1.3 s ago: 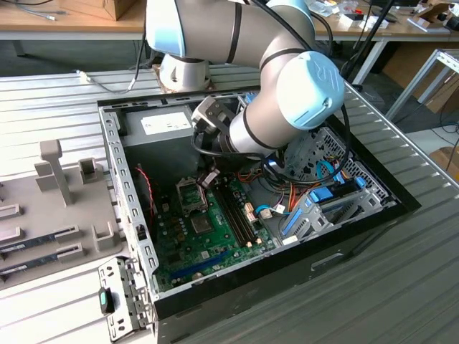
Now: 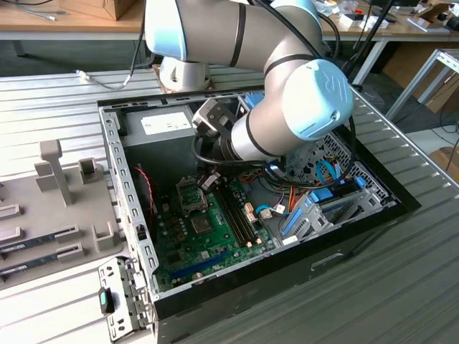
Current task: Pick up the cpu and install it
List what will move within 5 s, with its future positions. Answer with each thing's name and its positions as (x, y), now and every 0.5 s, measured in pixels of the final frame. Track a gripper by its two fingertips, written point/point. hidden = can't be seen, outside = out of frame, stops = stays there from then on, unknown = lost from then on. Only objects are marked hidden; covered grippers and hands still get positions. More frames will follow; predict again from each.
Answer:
metal CPU socket load plate: (191, 196) (192, 196) (192, 196) (193, 196) (193, 196) (194, 196) (194, 196) (194, 196) (194, 198) (195, 201) (197, 207)
gripper: (201, 177)/(201, 177) (202, 176)/(202, 176) (203, 177)/(203, 177) (204, 177)/(204, 177) (205, 177)/(205, 177) (206, 176)/(206, 176) (206, 176)/(206, 176) (206, 175)/(206, 176) (207, 176)/(207, 177) (209, 180)/(209, 180) (211, 184)/(211, 184)

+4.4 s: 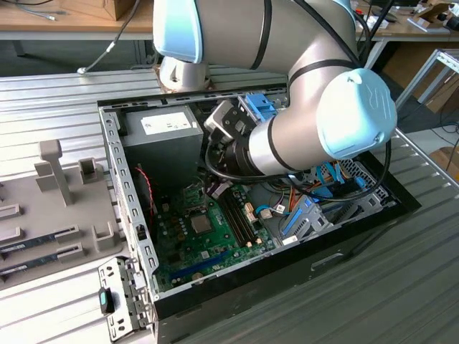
metal CPU socket load plate: (195, 200) (196, 206) (197, 211) (199, 217) (200, 222) stops
thin metal socket lever: (206, 196) (207, 198) (208, 200) (209, 202) stops
gripper: (209, 179)/(209, 179) (210, 183)/(210, 183) (214, 194)/(213, 194) (214, 194)/(213, 194) (217, 193)/(217, 194) (218, 189)/(218, 189) (215, 181)/(215, 181) (210, 176)/(210, 177) (207, 178)/(207, 178) (206, 177)/(206, 178) (206, 173)/(206, 173)

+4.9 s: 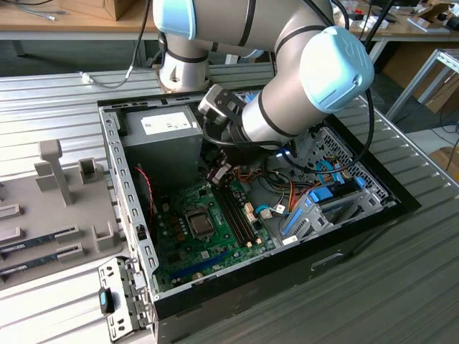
gripper: (207, 174)/(206, 174) (204, 172)/(203, 172) (201, 172)/(201, 173) (202, 175)/(202, 175) (203, 178)/(203, 178) (205, 182)/(205, 183) (209, 193)/(208, 193) (213, 199)/(213, 199) (214, 200)/(214, 200) (214, 202)/(214, 202) (214, 205)/(214, 205)

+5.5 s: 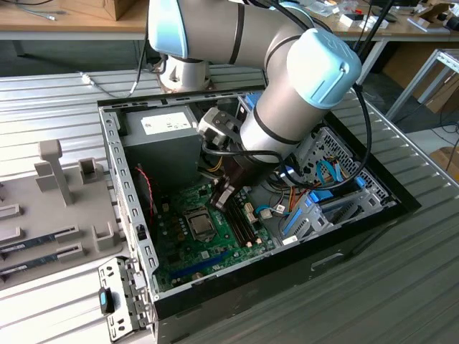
thin metal socket lever: (212, 209) (212, 209) (212, 209) (212, 209) (212, 209) (212, 211) (213, 214) (216, 218) stops
gripper: (214, 207)/(214, 207) (215, 206)/(215, 206) (216, 205)/(216, 205) (217, 204)/(217, 204) (218, 206)/(218, 206) (219, 210)/(219, 210) (219, 215)/(219, 215) (219, 219)/(219, 219) stops

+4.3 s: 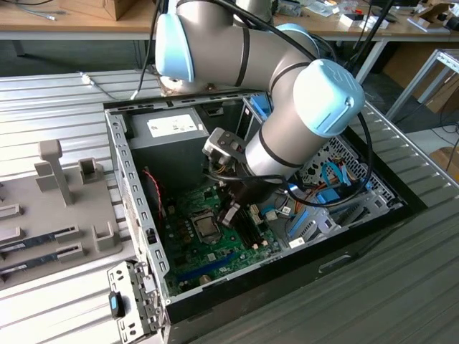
gripper: (218, 219)/(218, 219) (216, 218)/(216, 218) (216, 218)/(216, 218) (216, 219)/(216, 219) (217, 221)/(217, 221) (217, 222)/(217, 222) (219, 221)/(219, 222) (220, 223)/(220, 224) (221, 226)/(221, 227) stops

